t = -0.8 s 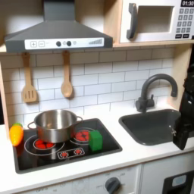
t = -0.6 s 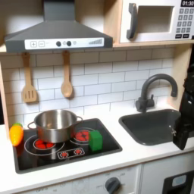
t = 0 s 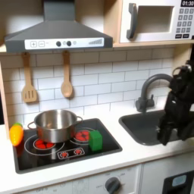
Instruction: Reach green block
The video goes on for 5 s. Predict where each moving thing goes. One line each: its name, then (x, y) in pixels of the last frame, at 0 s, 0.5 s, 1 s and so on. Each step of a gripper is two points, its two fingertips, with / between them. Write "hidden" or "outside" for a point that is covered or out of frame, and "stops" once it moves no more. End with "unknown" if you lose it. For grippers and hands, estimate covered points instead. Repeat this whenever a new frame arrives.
gripper: (161, 147)/(178, 142) (142, 140)/(159, 136) (125, 135)/(142, 131) (110, 134)/(127, 130) (99, 133)/(116, 129) (93, 132)/(109, 128) (90, 133)/(106, 129) (89, 134)/(104, 130) (88, 137)/(103, 133) (87, 139)/(102, 135) (86, 143)/(101, 138)

